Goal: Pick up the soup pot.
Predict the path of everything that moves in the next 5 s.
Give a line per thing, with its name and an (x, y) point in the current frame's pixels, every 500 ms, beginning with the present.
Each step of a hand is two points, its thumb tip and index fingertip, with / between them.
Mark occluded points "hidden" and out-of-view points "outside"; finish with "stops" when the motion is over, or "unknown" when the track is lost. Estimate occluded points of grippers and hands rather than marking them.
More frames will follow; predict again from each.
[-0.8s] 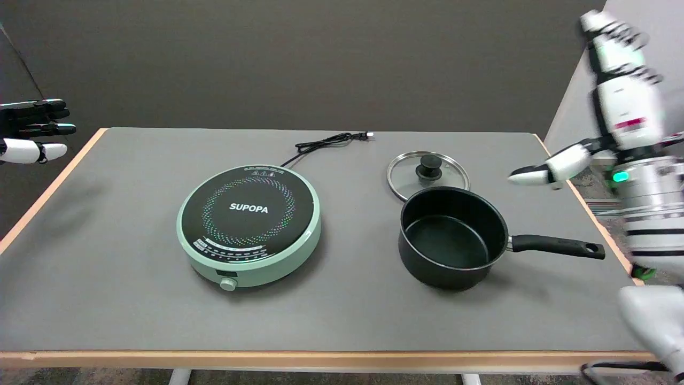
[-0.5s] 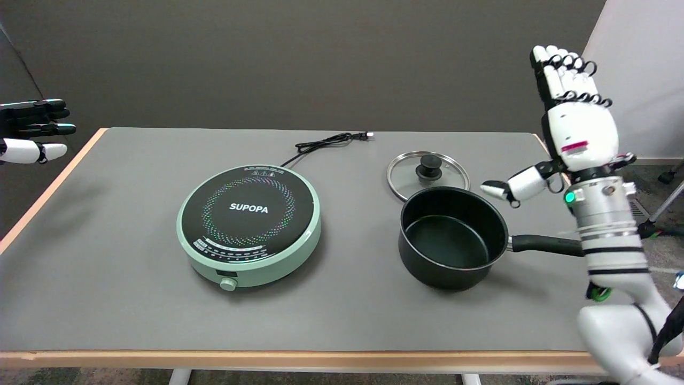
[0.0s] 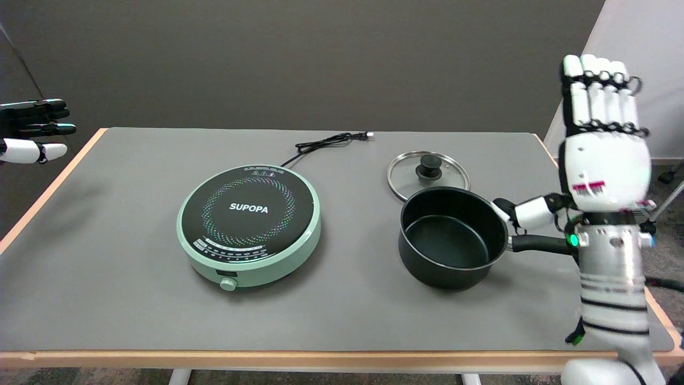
right robot hand: (494, 202)/(570, 59) (510, 237)/(612, 108) (511, 259)/(602, 141) (510, 280)/(588, 170) (503, 285)/(564, 176) (503, 279)/(544, 169) (510, 277)/(539, 168) (507, 271)/(520, 169) (519, 262)/(523, 205) (523, 259)/(532, 217) (526, 256)/(539, 228)

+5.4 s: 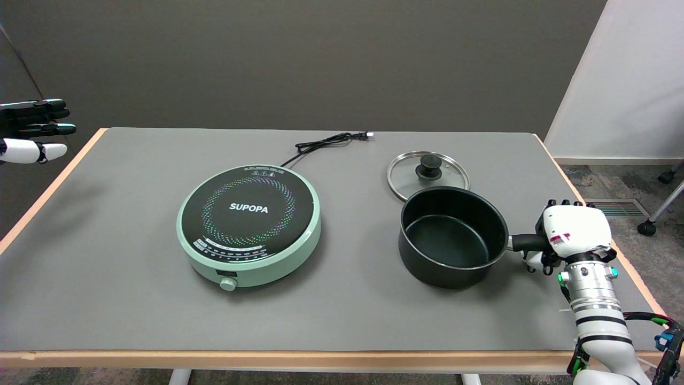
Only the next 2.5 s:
black soup pot with handle: (462, 237) (456, 232) (451, 229) (446, 214) (442, 190) (438, 166)
right robot hand: (528, 251)/(541, 231) (519, 255)/(531, 235) (508, 256)/(520, 235) (502, 241)/(514, 220) (499, 217)/(511, 196) (495, 193)/(508, 173)

